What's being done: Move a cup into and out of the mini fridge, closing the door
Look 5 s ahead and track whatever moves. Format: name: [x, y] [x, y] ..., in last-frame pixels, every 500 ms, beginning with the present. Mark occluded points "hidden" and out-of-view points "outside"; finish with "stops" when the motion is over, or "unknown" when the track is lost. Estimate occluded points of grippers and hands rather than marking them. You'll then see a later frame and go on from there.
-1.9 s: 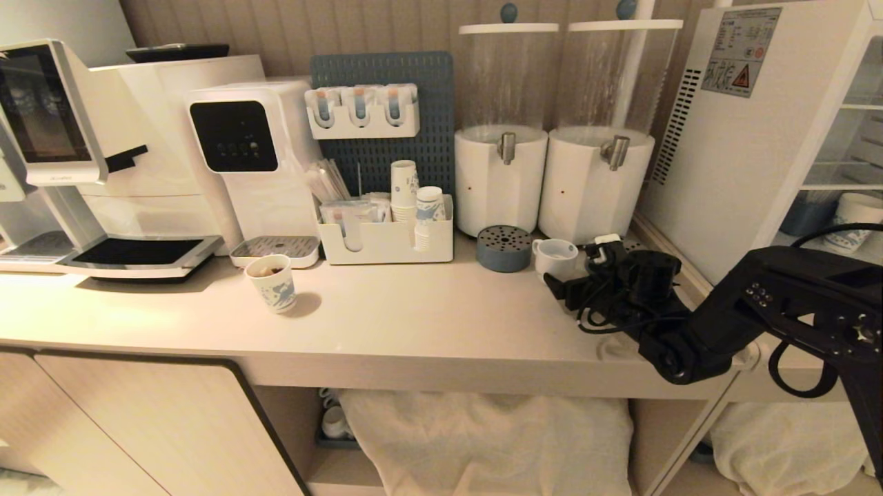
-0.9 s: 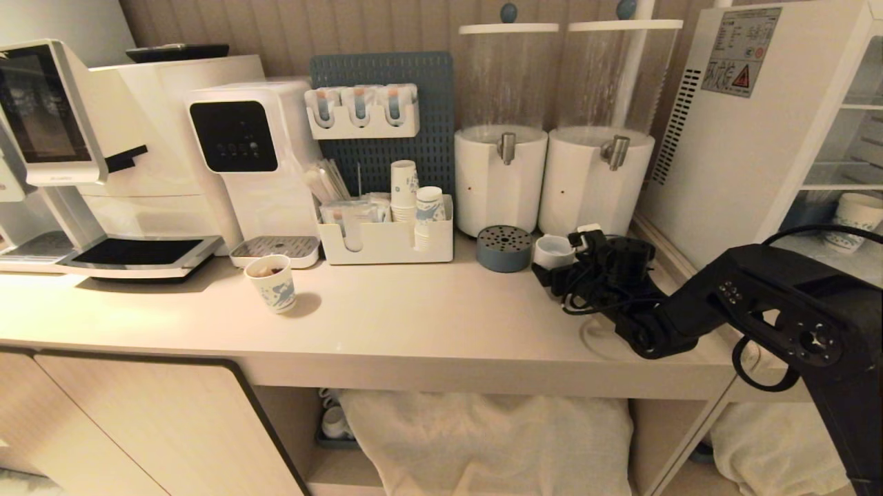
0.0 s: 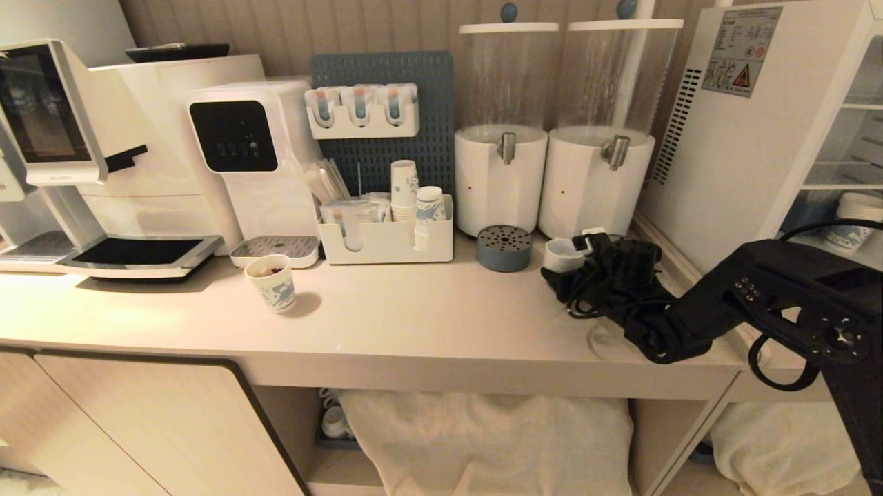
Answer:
white ceramic mug: [564, 260] [581, 250] [646, 230] [872, 219] hidden hidden hidden hidden hidden hidden hidden
robot's right gripper: [568, 271] [584, 264] [648, 239] outside outside stops

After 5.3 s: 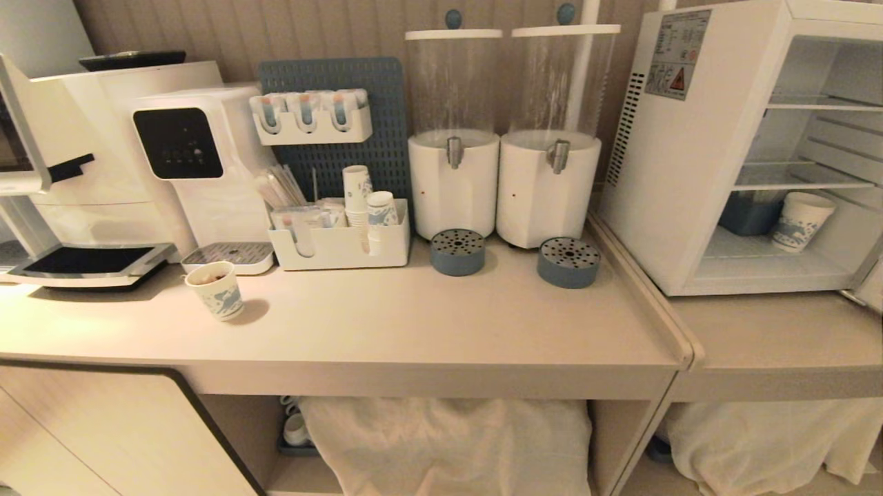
white ceramic mug: hidden hidden hidden hidden hidden hidden hidden [741, 244] [691, 255] [666, 271] [650, 263]
mini fridge glass door: [875, 292] [853, 251] [835, 224] [840, 234] [850, 276] stops
robot's right gripper: outside outside outside outside outside outside outside [728, 258] [689, 265] [664, 291] [650, 276]

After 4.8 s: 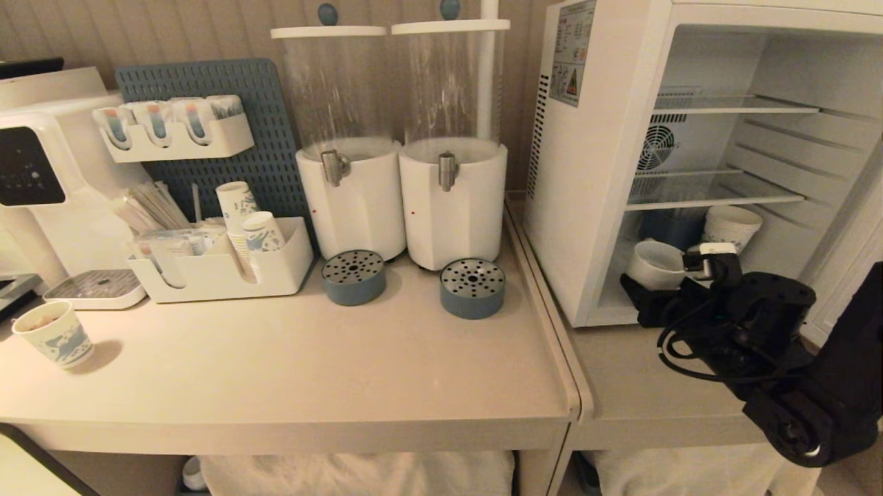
white ceramic mug: [655, 267] [642, 257] [637, 251] [632, 244] [628, 242] stops
robot's right gripper: [654, 284] [644, 270] [637, 266] [628, 265] [620, 268] [614, 270] [612, 272] [615, 273] [634, 281] [674, 279] [729, 288]

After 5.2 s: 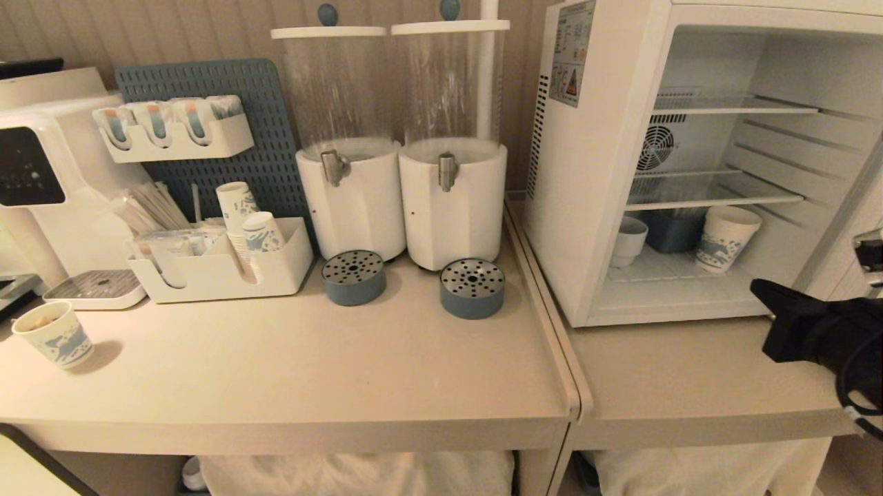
white ceramic mug: [625, 241] [625, 241] [625, 241] [625, 241] [625, 240] [620, 235] [601, 217] [578, 203] [534, 204] [492, 206] [453, 207]
mini fridge glass door: [850, 276] [850, 276] [850, 276] [850, 276] [850, 274] [846, 262] [833, 224] [818, 193] [793, 191] [767, 191] [730, 193]
robot's right gripper: [765, 295] outside stops

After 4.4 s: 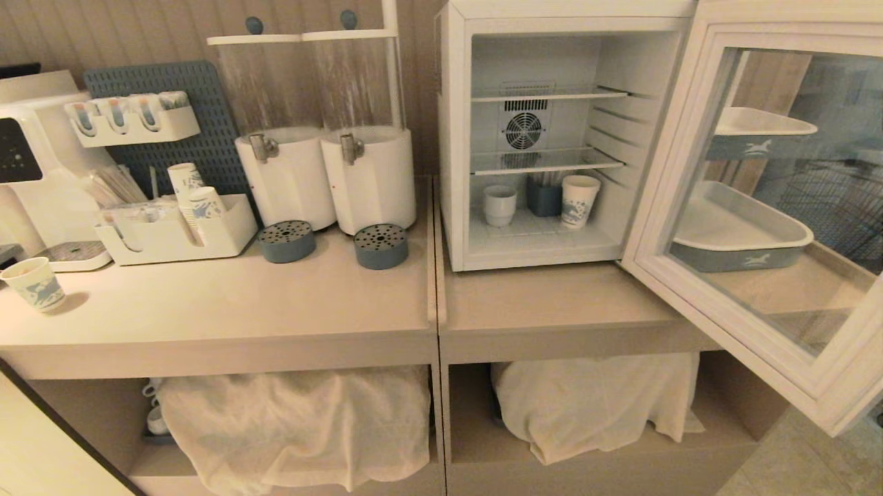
white ceramic mug: [499, 205] [461, 207] [423, 208] [398, 209] stops
mini fridge glass door: [774, 190] [737, 192] [701, 194] [676, 196] [677, 196] [677, 196] [677, 196] [677, 196] [632, 203] [584, 212] [499, 196]
robot's right gripper: outside outside outside outside outside outside [879, 195] [824, 229] [764, 237] [644, 208] [545, 165]

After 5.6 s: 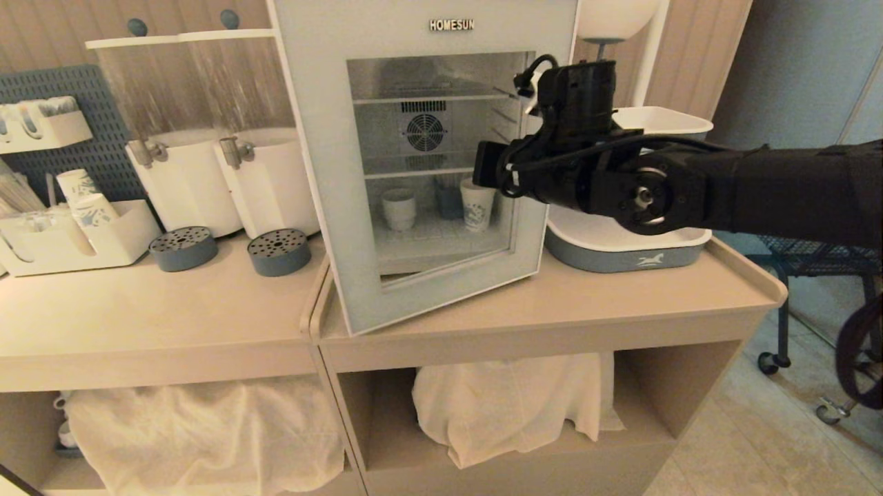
white ceramic mug: [399, 209] [399, 209] [399, 209] [399, 209] [399, 209] [399, 209] [399, 209] [399, 209] [398, 211] [396, 219] [394, 227]
robot's right gripper: [486, 174] [483, 205] [593, 172] outside stops

